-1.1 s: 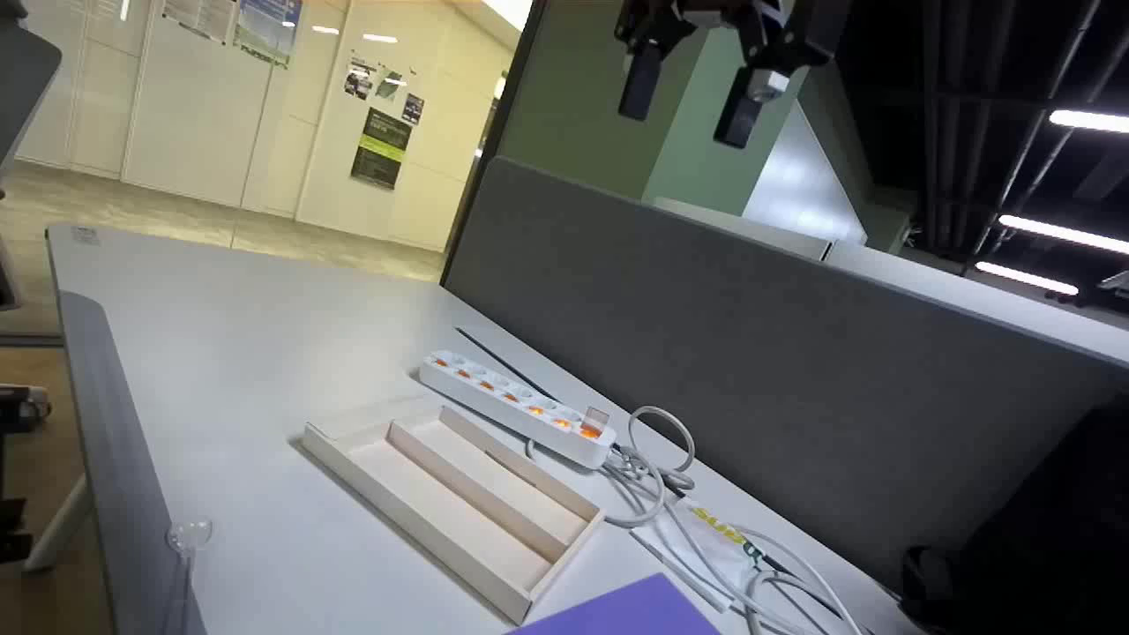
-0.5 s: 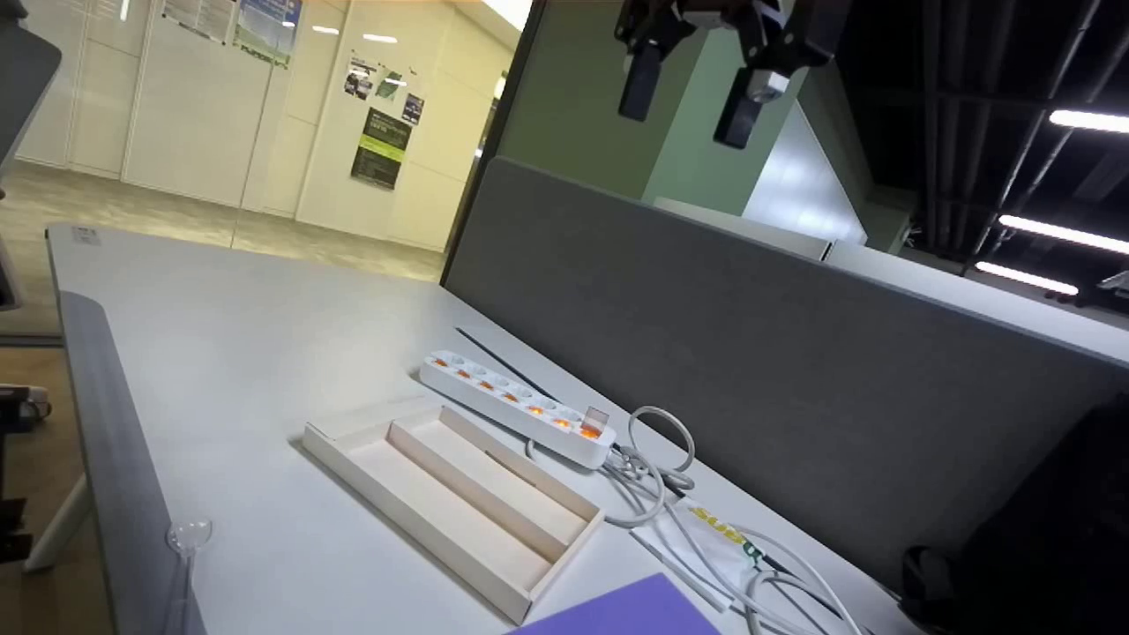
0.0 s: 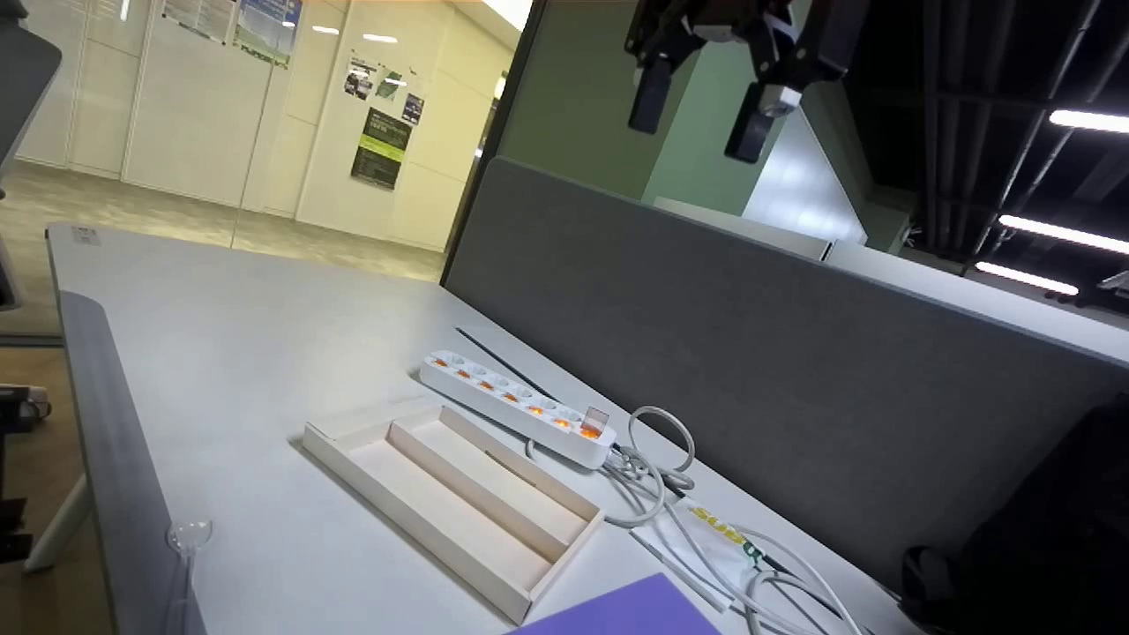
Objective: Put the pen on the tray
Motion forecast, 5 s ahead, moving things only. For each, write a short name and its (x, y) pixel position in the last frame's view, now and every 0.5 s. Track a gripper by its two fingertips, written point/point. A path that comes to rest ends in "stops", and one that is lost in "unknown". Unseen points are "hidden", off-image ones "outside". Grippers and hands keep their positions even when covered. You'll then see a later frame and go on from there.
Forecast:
black robot gripper: (642, 129)/(741, 159) (699, 219)/(804, 267) (702, 326)/(797, 402) (670, 416)/(736, 516) (659, 454)/(714, 564) (658, 496)/(710, 584) (659, 559)/(705, 607) (660, 622)/(700, 630) (662, 633)/(694, 633) (664, 633)/(687, 633) (667, 633)/(681, 633)

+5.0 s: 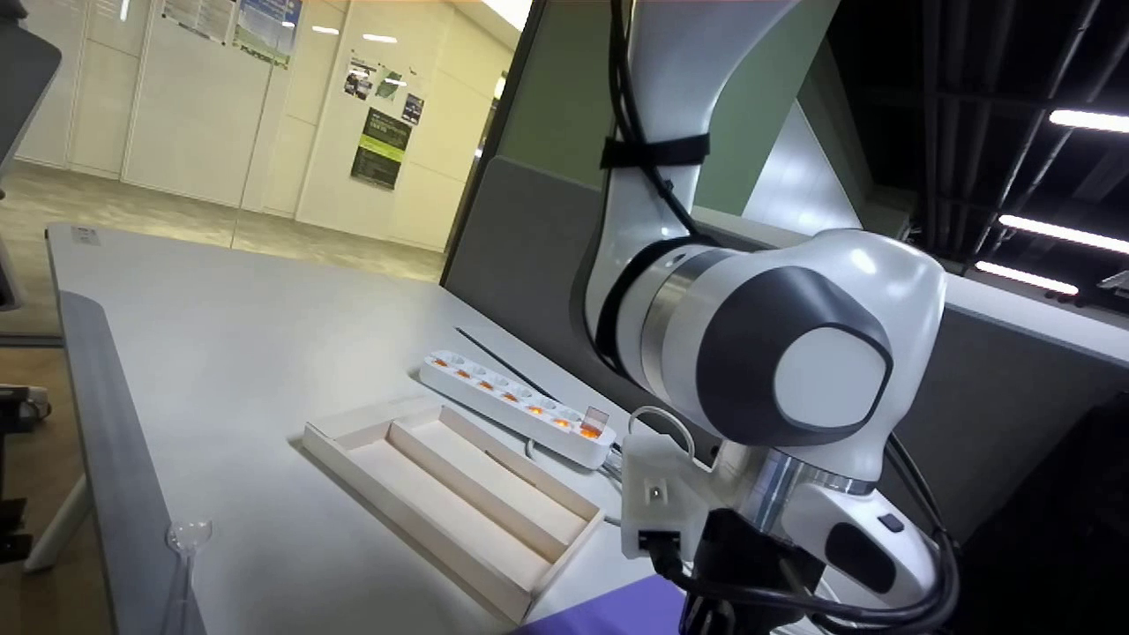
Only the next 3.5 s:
clear slim pen: hidden hidden (610, 536) (594, 521) (579, 506) (567, 496) stops
black robot gripper: (667, 633)/(681, 633) (664, 595)/(674, 601) (661, 556)/(667, 568) (642, 541)/(647, 551) (623, 527)/(627, 535) (611, 516)/(613, 525) stops

